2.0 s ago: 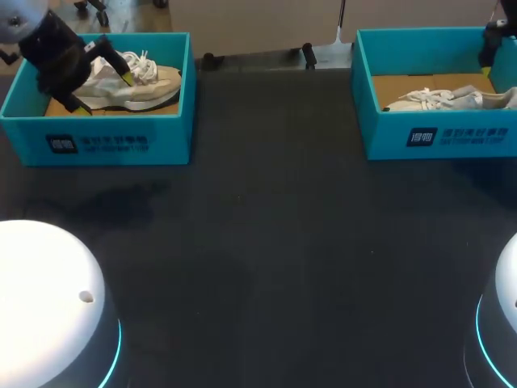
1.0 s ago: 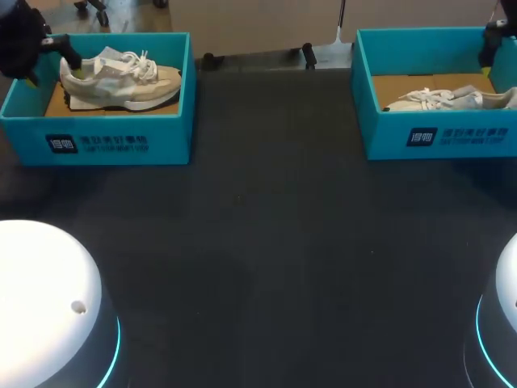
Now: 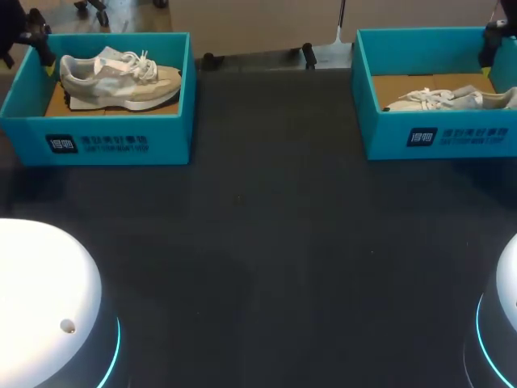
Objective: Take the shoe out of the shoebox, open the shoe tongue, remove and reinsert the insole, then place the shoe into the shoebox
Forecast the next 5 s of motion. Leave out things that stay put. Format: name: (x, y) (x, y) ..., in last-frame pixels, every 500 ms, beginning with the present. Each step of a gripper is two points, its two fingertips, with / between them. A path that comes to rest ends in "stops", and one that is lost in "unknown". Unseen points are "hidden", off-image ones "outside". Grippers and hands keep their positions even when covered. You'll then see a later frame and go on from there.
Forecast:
beige and white sneaker: (119, 82) (119, 82) (119, 82) (119, 82) (119, 82) (119, 82) (119, 82) (118, 80) (112, 67) (104, 49) (87, 23)
robot's left gripper: (49, 72)/(12, 66) (55, 64)/(20, 60) (73, 60)/(38, 55) (73, 63)/(49, 60) (75, 69)/(55, 67) (82, 77)/(55, 76) (79, 80)/(58, 80) (73, 79)/(60, 79) (66, 75)/(61, 75) (54, 53)/(49, 52) (32, 21)/(27, 20)

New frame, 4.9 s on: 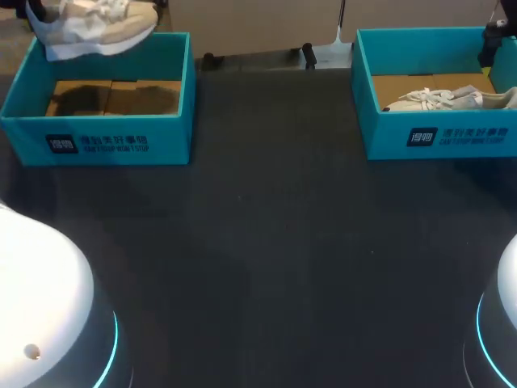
beige and white sneaker: (91, 27) (71, 7) (62, 2) (72, 2) (89, 6) (111, 16) (128, 31) (156, 51) (184, 71) (184, 70) (191, 81)
robot's left gripper: (37, 27)/(32, 26) (17, 3)/(11, 2) outside outside (21, 2)/(14, 1) (41, 16)/(34, 15) (50, 26)/(43, 25) (89, 47)/(82, 46) (108, 65)/(100, 63) (107, 64)/(100, 63) (110, 83)/(102, 82)

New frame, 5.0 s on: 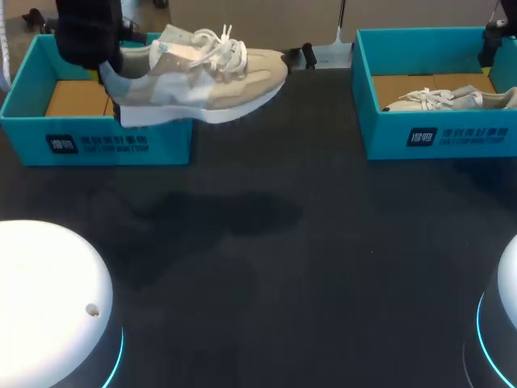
beige and white sneaker: (191, 81) (217, 113) (235, 126) (253, 138) (266, 152) (270, 169) (274, 194) (277, 218) (279, 234) (278, 237) (278, 240)
robot's left gripper: (110, 83)/(102, 82) (133, 117)/(126, 116) (165, 139)/(157, 138) (176, 144)/(168, 143) (176, 145)/(168, 144) (186, 172)/(179, 171) (199, 200)/(193, 199) (206, 220)/(199, 219) (206, 232)/(200, 231) (207, 238)/(199, 237) (227, 235)/(192, 231)

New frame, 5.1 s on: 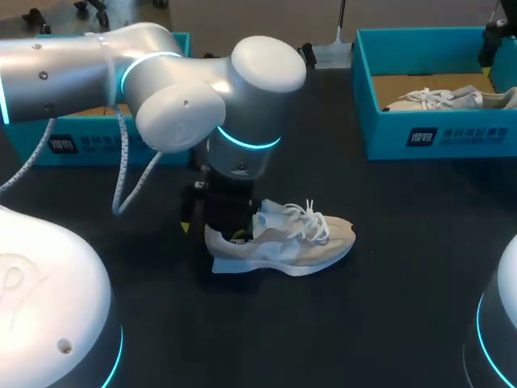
robot's left gripper: (230, 232)/(189, 228) (230, 213)/(184, 216) (218, 193)/(172, 205) (190, 194)/(146, 217) (156, 199)/(116, 231) (128, 199)/(95, 239) (122, 196)/(97, 240) (102, 195)/(91, 240) (99, 205)/(91, 246) (105, 217)/(99, 257) (105, 216)/(99, 255)

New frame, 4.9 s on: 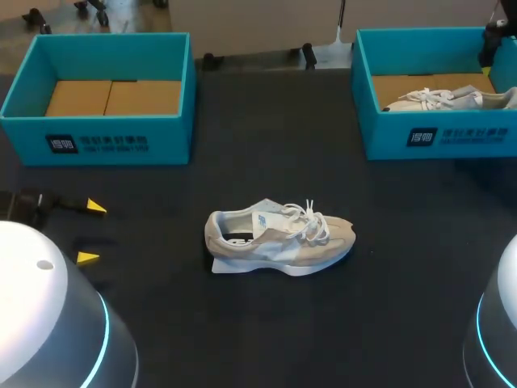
robot's left gripper: (105, 216)/(99, 256) (114, 216)/(109, 255) (141, 218)/(135, 257) (171, 221)/(168, 259) (184, 227)/(182, 266) (189, 231)/(187, 269) (199, 231)/(200, 267) (208, 227)/(211, 262) (219, 227)/(222, 262) (229, 226)/(231, 260) (232, 230)/(234, 261)

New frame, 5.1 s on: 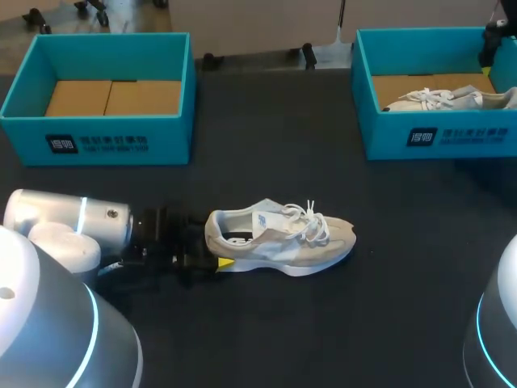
beige and white sneaker: (279, 239) (269, 238) stops
robot's left gripper: (231, 229)/(234, 261) (221, 228)/(224, 259) stops
robot's right gripper: (487, 76)/outside (487, 76)/outside (487, 76)/outside (487, 76)/outside (481, 80)/outside (436, 91)/(480, 89) (383, 112)/(429, 111) (344, 140)/(394, 138) (315, 159)/(364, 160) (314, 159)/(363, 160) (300, 166)/(350, 167)

